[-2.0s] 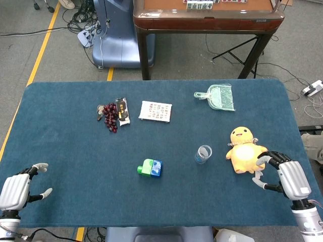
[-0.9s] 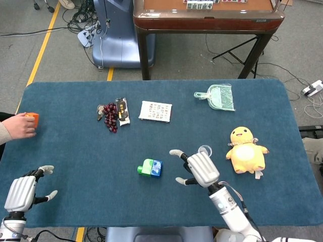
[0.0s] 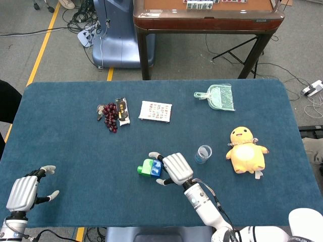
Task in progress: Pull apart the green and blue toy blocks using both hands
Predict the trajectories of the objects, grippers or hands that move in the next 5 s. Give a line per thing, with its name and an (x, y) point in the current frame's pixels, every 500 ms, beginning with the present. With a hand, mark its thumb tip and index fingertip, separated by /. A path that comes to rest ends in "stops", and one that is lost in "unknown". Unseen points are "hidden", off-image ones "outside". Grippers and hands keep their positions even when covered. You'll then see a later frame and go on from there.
blue toy block: (156, 168) (156, 168) (156, 168) (156, 167) (157, 163) stops
left robot hand: (59, 191)/(56, 167) (60, 192)/(57, 167) (61, 192)/(58, 168) (61, 193)/(58, 169) (62, 193)/(59, 170) (62, 193)/(60, 169) (63, 193)/(60, 169) (63, 194)/(60, 170) (63, 195)/(61, 171) stops
right robot hand: (156, 180)/(149, 155) (155, 179)/(148, 154) (154, 178)/(147, 154) (154, 176)/(147, 152) (158, 171)/(153, 148) (161, 169)/(156, 146) (161, 171)/(156, 148) (161, 172)/(155, 150) (158, 172)/(153, 153) stops

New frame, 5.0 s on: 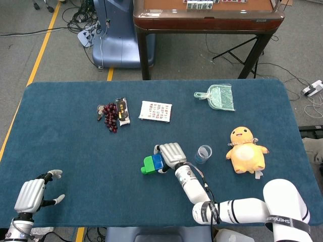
green toy block: (148, 165) (153, 157) (151, 155) (148, 152) (145, 149) (142, 150) (141, 151) (140, 153) stops
blue toy block: (157, 162) (162, 155) (162, 152) (160, 150) (156, 147) (153, 148) stops
left robot hand: (65, 195)/(62, 172) (72, 185)/(69, 161) (95, 171)/(93, 142) (119, 167)/(121, 135) (135, 170)/(138, 136) (142, 167)/(142, 134) (142, 164)/(142, 138) (142, 163)/(141, 142) (142, 163)/(141, 143) stops
right robot hand: (158, 171)/(154, 154) (163, 164)/(160, 146) (162, 162)/(159, 143) (160, 160)/(157, 140) (156, 157)/(154, 137) (153, 158)/(151, 138) stops

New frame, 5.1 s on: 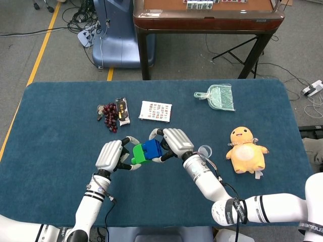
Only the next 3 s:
green toy block: (139, 154) (138, 155) (135, 157) (134, 160) (134, 180) stops
blue toy block: (152, 150) (153, 150) (159, 149) (164, 151) (169, 171) stops
left robot hand: (140, 164)/(139, 144) (139, 164)/(137, 144) (135, 167)/(134, 147) (133, 169)/(133, 143) (115, 164)/(110, 133) (71, 162)/(63, 129) (38, 180)/(29, 147)
right robot hand: (152, 159)/(150, 140) (154, 159)/(151, 140) (160, 158)/(158, 139) (165, 160)/(162, 141) (179, 154)/(177, 118) (220, 152)/(221, 116) (263, 172)/(267, 140)

